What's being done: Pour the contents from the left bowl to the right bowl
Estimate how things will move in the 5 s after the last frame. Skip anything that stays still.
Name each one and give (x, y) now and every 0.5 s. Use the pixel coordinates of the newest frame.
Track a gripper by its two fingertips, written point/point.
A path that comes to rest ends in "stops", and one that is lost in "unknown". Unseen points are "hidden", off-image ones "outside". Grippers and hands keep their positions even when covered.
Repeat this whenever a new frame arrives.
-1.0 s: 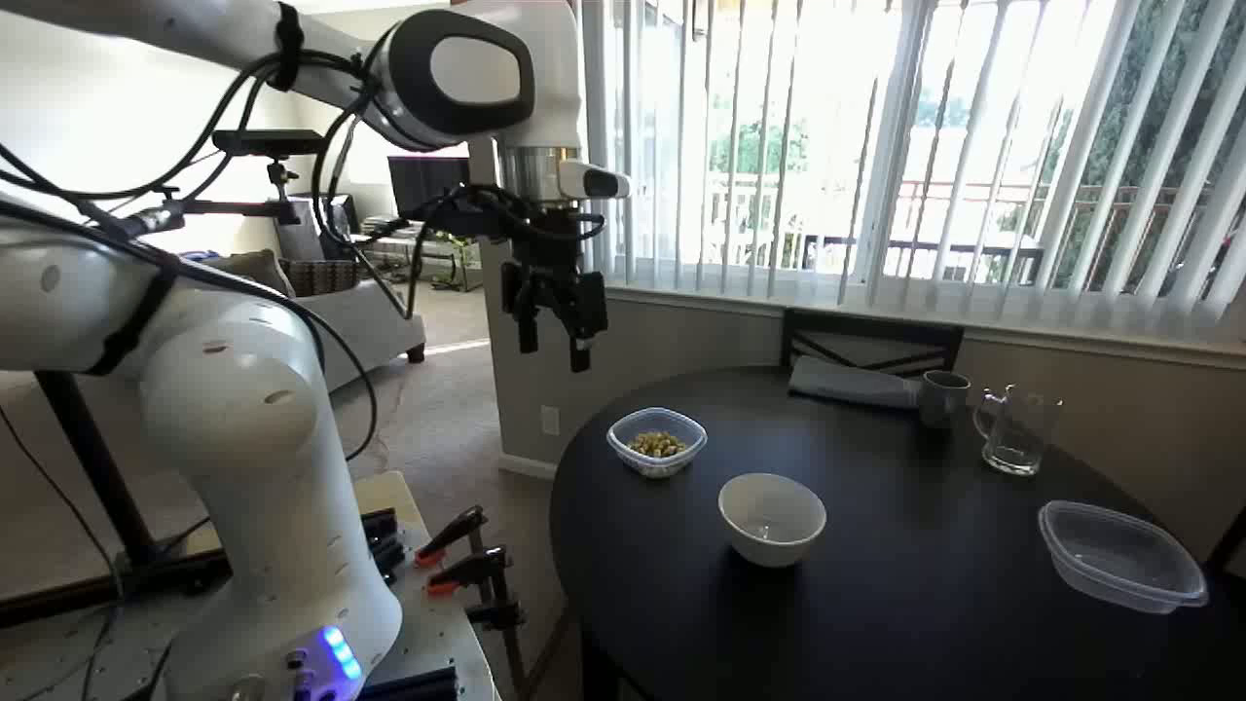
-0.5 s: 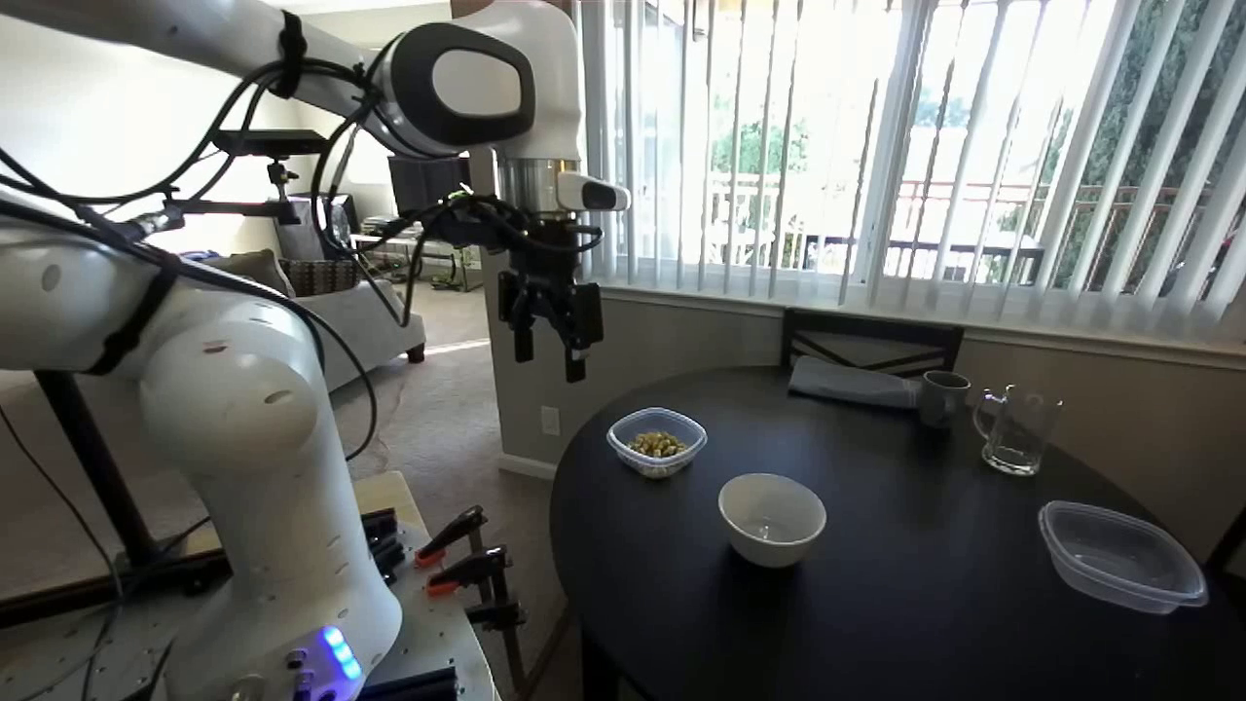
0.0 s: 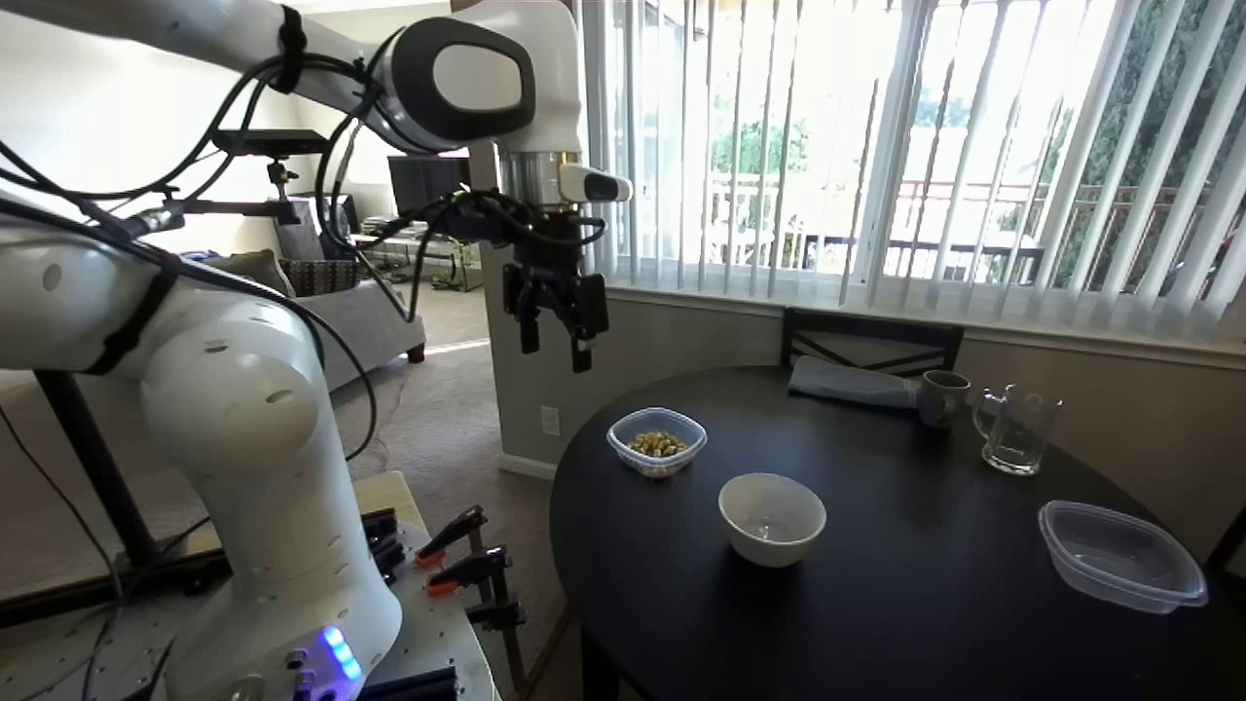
clear plastic container with food: (656, 442) (656, 442) (656, 442) (656, 442) (656, 442) (656, 442) (656, 442) (662, 442) (668, 438) (664, 424) (666, 402)
gripper: (580, 372)/(534, 356) (606, 315)/(566, 306) (642, 378)/(607, 362) (666, 433)/(631, 415) (690, 434)/(656, 417) (723, 434)/(690, 417) (721, 452)/(690, 436) (714, 458)/(699, 450) (710, 457)/(705, 455) (703, 435)/(702, 434) (702, 405)/(700, 404)

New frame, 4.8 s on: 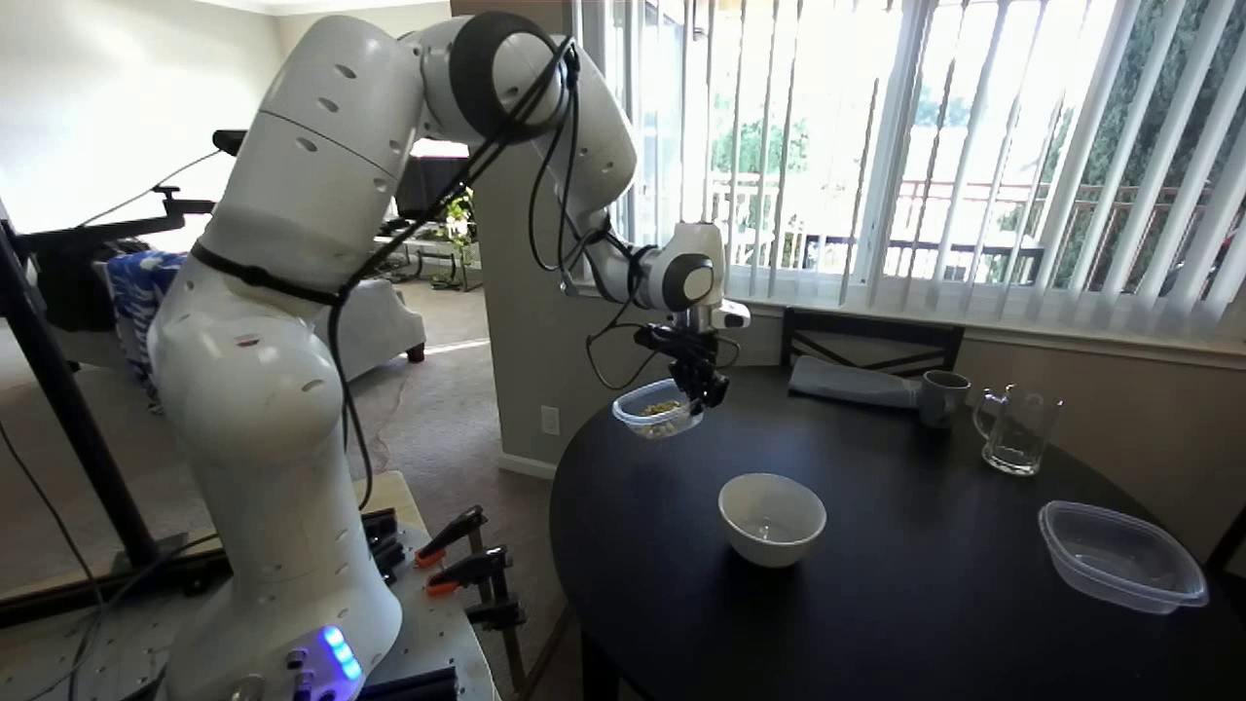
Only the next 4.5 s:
clear plastic container with food: (658, 407) (677, 395) (713, 404) (736, 412) (750, 416) (783, 439) (794, 452) (789, 455) (785, 449) (782, 440)
gripper: (698, 417)/(696, 416) (710, 392)/(708, 391) (749, 407)/(748, 406) (768, 402)/(767, 402) (765, 403)/(765, 403) (808, 428)/(808, 428) (828, 450)/(828, 450) (807, 437)/(808, 438) (774, 407)/(776, 409) (781, 398)/(783, 401)

